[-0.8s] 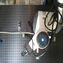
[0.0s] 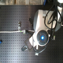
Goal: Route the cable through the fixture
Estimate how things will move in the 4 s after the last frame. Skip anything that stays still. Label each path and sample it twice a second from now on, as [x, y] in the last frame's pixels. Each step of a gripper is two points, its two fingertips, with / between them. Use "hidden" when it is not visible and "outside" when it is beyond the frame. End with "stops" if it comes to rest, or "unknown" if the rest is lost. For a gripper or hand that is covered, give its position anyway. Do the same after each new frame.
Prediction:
white cable: [33, 31] [33, 27] [33, 25] [33, 24] [34, 23] stops
robot's right gripper: [38, 34]/[38, 34] [38, 31]/[39, 30] [38, 29]/[38, 29] [38, 28]/[38, 27] [37, 27]/[38, 27] [37, 27]/[37, 27] [36, 27]/[36, 27] [36, 27]/[36, 27] [37, 26]/[37, 26]

